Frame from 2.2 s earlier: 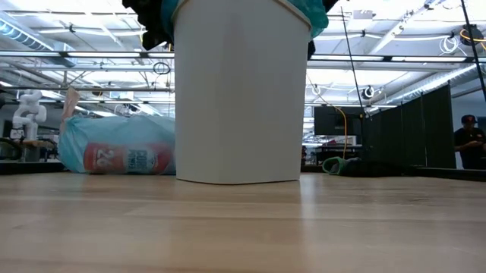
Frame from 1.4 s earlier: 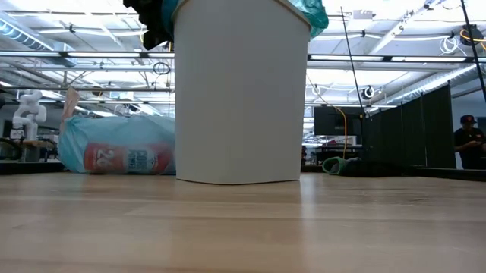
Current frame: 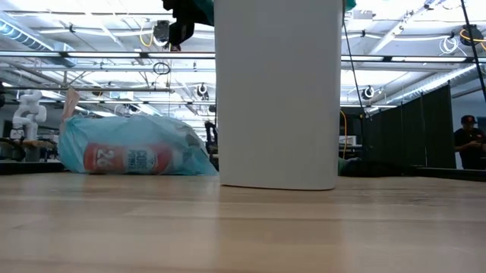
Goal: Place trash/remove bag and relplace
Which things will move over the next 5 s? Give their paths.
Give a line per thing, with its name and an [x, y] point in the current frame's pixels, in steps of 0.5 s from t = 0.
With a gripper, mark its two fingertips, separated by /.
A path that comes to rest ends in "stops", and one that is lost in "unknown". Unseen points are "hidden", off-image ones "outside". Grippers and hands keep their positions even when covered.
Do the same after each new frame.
white trash bin: [278, 83] [280, 83] [288, 82] stops
empty teal bin liner: [275, 6] [276, 5] [284, 2] [286, 2] [283, 3] [281, 4] [287, 3] stops
robot's left gripper: [224, 25]/[224, 25] [225, 21]/[225, 21] [227, 7]/[227, 7] [223, 5]/[223, 5] outside [194, 4]/outside outside stops

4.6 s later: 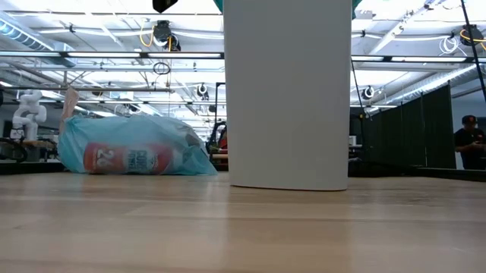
robot's right gripper: outside outside outside outside outside outside outside outside [330, 10]/[330, 10] [327, 35]/[327, 35] [327, 39]/[327, 39]

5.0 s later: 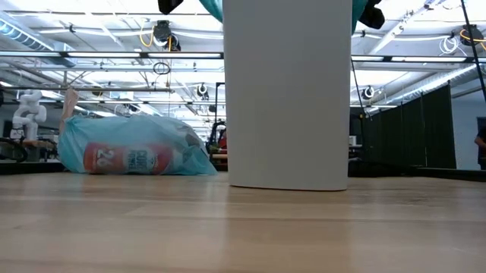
white trash bin: [288, 82] [288, 82] [288, 82] [288, 82] [288, 82] [289, 82] [289, 82] [290, 82] [298, 82] [301, 83] [304, 83]
empty teal bin liner: [286, 7] [286, 7] [286, 7] [286, 7] [286, 8] [287, 8] [288, 8] [290, 8] [296, 8] stops
robot's left gripper: outside outside outside [213, 2]/outside [223, 25]/[225, 14] [225, 22]/[227, 10] [225, 22]/[226, 10] [225, 22]/[226, 9] [231, 14]/[232, 1] [236, 33]/[237, 23] outside
robot's right gripper: [327, 39]/[327, 39] [324, 34]/[324, 34] [294, 22]/[294, 22] [290, 49]/[290, 49] [290, 60]/[290, 60] [292, 52]/[292, 52] [330, 23]/[330, 23] [350, 9]/[350, 9] [361, 13]/[361, 13] [325, 44]/[325, 44] [347, 25]/[347, 25]

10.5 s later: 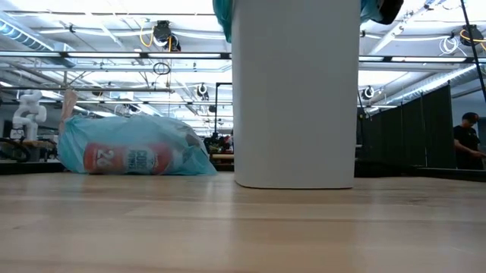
white trash bin: [295, 84] [290, 85] [289, 86] [295, 86] [301, 86] [304, 86] [311, 86] [318, 86] [325, 87] [332, 87] [335, 88]
empty teal bin liner: [296, 11] [289, 11] [288, 12] [297, 14] [307, 15] [310, 15] [318, 15] [329, 14] [335, 14] [338, 14] [341, 15]
robot's left gripper: outside outside outside outside outside outside outside outside [279, 25]/[284, 14] [282, 20]/[286, 9] [282, 20]/[286, 9]
robot's right gripper: outside [354, 11]/[354, 11] [358, 39]/[358, 39] outside outside outside outside outside outside outside outside

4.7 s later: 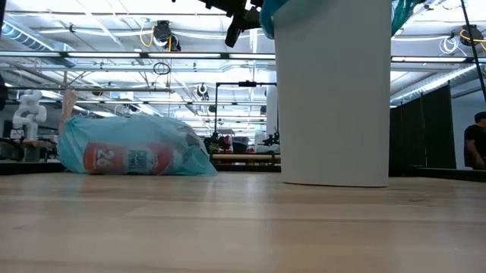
white trash bin: [333, 87] [336, 88] [339, 89] [342, 89] stops
empty teal bin liner: [339, 14] [342, 16] [345, 17] stops
robot's left gripper: [282, 20]/[286, 10] [282, 20]/[286, 9] [282, 20]/[286, 9] [282, 20]/[286, 9] [281, 24]/[285, 13] [275, 34]/[280, 24] [277, 30]/[282, 20] [278, 28]/[283, 18] [270, 2]/outside outside outside
robot's right gripper: outside outside outside outside [380, 2]/[380, 2] [376, 15]/[376, 15] outside/[382, 6] outside outside [366, 6]/[369, 11] [344, 39]/[348, 43]

